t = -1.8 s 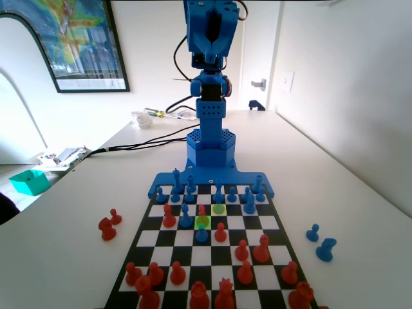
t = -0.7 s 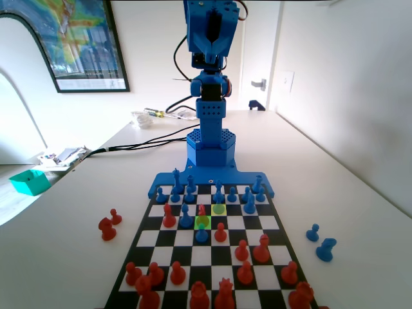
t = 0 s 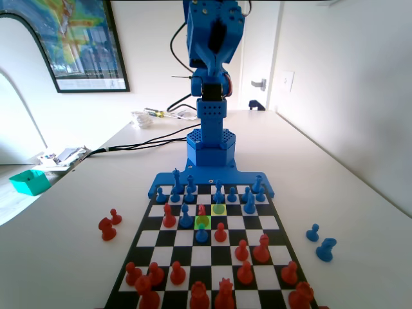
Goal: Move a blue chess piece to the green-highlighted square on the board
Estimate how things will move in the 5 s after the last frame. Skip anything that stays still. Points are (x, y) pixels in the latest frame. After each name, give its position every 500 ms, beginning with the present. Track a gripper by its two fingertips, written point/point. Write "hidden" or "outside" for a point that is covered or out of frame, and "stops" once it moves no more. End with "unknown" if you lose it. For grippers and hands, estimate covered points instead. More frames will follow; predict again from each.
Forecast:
red chess knight: (202, 217) (202, 217) (202, 217) (202, 217) (202, 217) (202, 217) (202, 217) (203, 217) (203, 218) (203, 208) (193, 203)
gripper: (209, 95)/(209, 95) (210, 137)/(210, 137) (200, 183)/(200, 183) (205, 204)/(209, 203) (199, 215)/(207, 213) (196, 220)/(205, 218) (195, 227)/(204, 225) (196, 233)/(205, 231) (199, 234)/(201, 234) (200, 230)/(202, 229) (194, 210)/(196, 210)

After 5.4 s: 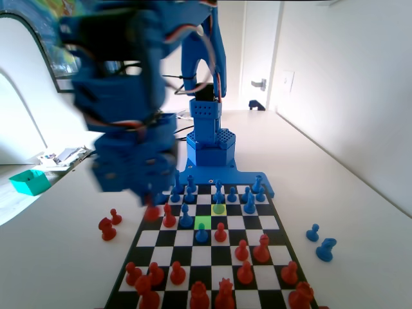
red chess knight: (151, 210) (138, 224) (125, 238) (115, 252) (112, 260) stops
gripper: (151, 218)/(154, 218) (106, 238)/(108, 238) (99, 246)/(101, 247) (114, 240)/(125, 243) (122, 214)/(131, 213) (175, 197)/(185, 196) (209, 204)/(217, 203) (214, 206)/(221, 206) (217, 208)/(224, 208) (217, 212)/(224, 211) (216, 216)/(223, 215)

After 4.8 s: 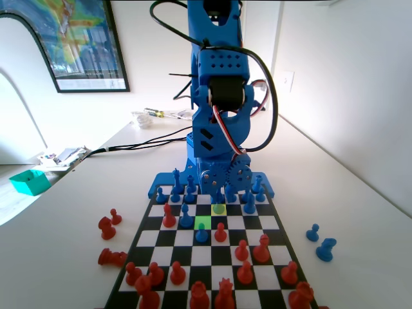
blue chess pawn: (218, 205) (213, 207) (208, 208) (202, 212) (201, 216) stops
gripper: (216, 215)/(223, 214) (216, 216)/(218, 216) (211, 214)/(213, 214) (194, 224)/(196, 223) (194, 230)/(196, 229) (201, 228)/(203, 227) (198, 229)/(201, 228) (198, 222)/(210, 221) (195, 195)/(195, 195) (205, 117)/(205, 117) (207, 97)/(207, 97)

